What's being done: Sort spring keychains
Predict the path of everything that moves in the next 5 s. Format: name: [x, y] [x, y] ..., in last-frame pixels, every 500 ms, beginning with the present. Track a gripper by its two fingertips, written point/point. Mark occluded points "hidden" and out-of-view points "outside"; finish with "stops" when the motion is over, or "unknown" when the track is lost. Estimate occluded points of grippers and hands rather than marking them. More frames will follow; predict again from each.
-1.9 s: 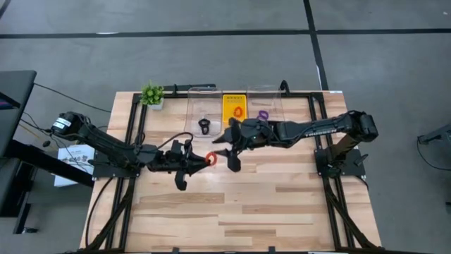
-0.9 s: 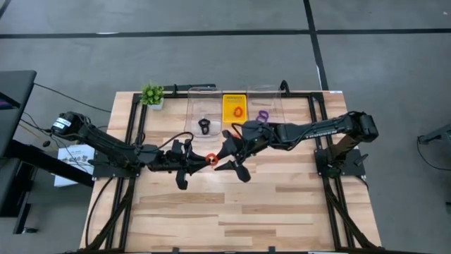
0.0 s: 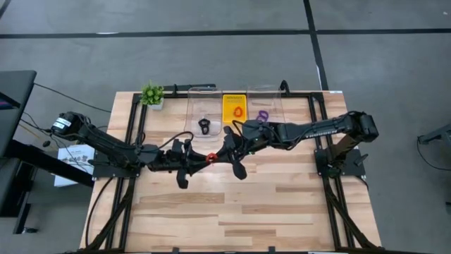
orange spring keychain: [212, 158] [216, 142] [224, 117] [232, 103] [233, 103] [232, 107] [231, 111] stops
robot's left gripper: [211, 160]/[210, 163] [211, 158]/[210, 165] [209, 153]/[208, 159] [209, 144]/[208, 149] [201, 131]/[200, 136] [199, 129]/[198, 133] [199, 131]/[199, 135] [206, 137]/[207, 142] [235, 150]/[236, 155] [236, 141]/[236, 143] [237, 146]/[237, 146]
robot's right gripper: [212, 160]/[211, 159] [214, 142]/[214, 142] [225, 119]/[225, 118] [231, 105]/[232, 104] [233, 108]/[234, 107] [232, 109]/[234, 106] [231, 105]/[233, 101] [268, 107]/[271, 102] [283, 135]/[285, 130] [279, 152]/[281, 147] [279, 152]/[281, 147]

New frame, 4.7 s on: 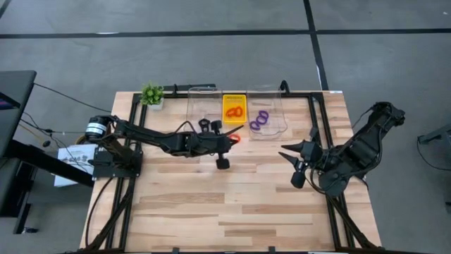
robot's left gripper: [237, 142]/[237, 142] [238, 148]/[238, 148] [236, 141]/[236, 141] [235, 139]/[235, 139] [235, 142]/[235, 142] [236, 142]/[236, 142] [241, 136]/[241, 136] [241, 135]/[241, 135] [239, 136]/[239, 136] [222, 127]/[222, 127] [195, 143]/[195, 143]
robot's right gripper: [279, 152]/[281, 147] [279, 152]/[281, 147] [279, 153]/[281, 148] [280, 151]/[282, 146] [281, 151]/[283, 145] [282, 149]/[284, 144] [282, 149]/[284, 144] [282, 149]/[284, 144] [282, 149]/[284, 144] [261, 143]/[262, 140] [240, 135]/[240, 135]

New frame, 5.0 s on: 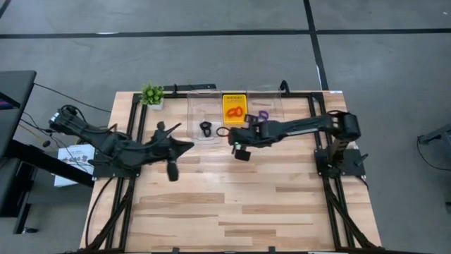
robot's left gripper: [195, 143]/[195, 143] [189, 156]/[189, 156] [187, 155]/[187, 155] [187, 155]/[187, 155] [187, 156]/[187, 156] [187, 157]/[187, 157] [187, 157]/[187, 157] [187, 158]/[187, 158] [187, 158]/[187, 158] [190, 161]/[190, 161] [191, 163]/[191, 163]
robot's right gripper: [240, 135]/[240, 135] [232, 137]/[232, 137] [233, 141]/[233, 141] [236, 152]/[236, 152] [232, 148]/[232, 148] [230, 145]/[230, 145] [231, 145]/[231, 145] [234, 146]/[234, 146] [237, 158]/[237, 158] [240, 168]/[240, 168] [237, 167]/[237, 166]

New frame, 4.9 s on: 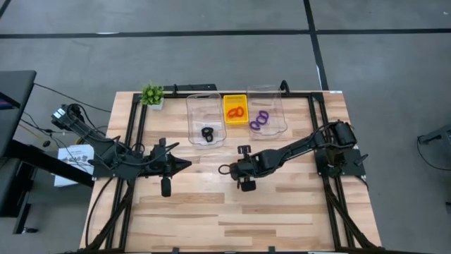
orange spring keychain: hidden hidden hidden hidden [239, 137] [245, 117] [242, 110] [238, 107] [234, 104] stops
robot's left gripper: [191, 163]/[191, 163] [191, 163]/[191, 163] [192, 163]/[192, 163] [192, 163]/[192, 163] [192, 163]/[192, 163] [191, 160]/[191, 160] [183, 149]/[183, 149] [172, 136]/[172, 136] [167, 133]/[167, 133] [167, 132]/[167, 132] [168, 136]/[168, 136]
robot's right gripper: [238, 168]/[238, 168] [232, 167]/[232, 161] [233, 171]/[233, 167] [235, 163]/[235, 162] [240, 132]/[240, 132] [246, 115]/[246, 115] [241, 102]/[241, 102] [237, 99]/[237, 99] [234, 100]/[235, 99] [234, 100]/[237, 96] [237, 99]/[241, 92]

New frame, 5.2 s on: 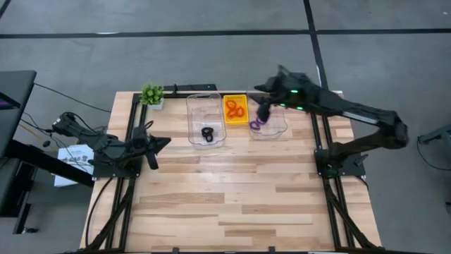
robot's left gripper: [171, 139]/[171, 139] [175, 153]/[175, 153] [173, 147]/[173, 147] [174, 148]/[174, 148] [178, 152]/[178, 152] [181, 155]/[181, 155] [181, 155]/[181, 155] [178, 151]/[178, 151] [173, 144]/[173, 144] stops
robot's right gripper: [247, 96]/[252, 89] [284, 106]/[287, 98] [289, 132]/[288, 123] [297, 154]/[293, 146] [288, 162]/[285, 154] [282, 156]/[281, 149] stops

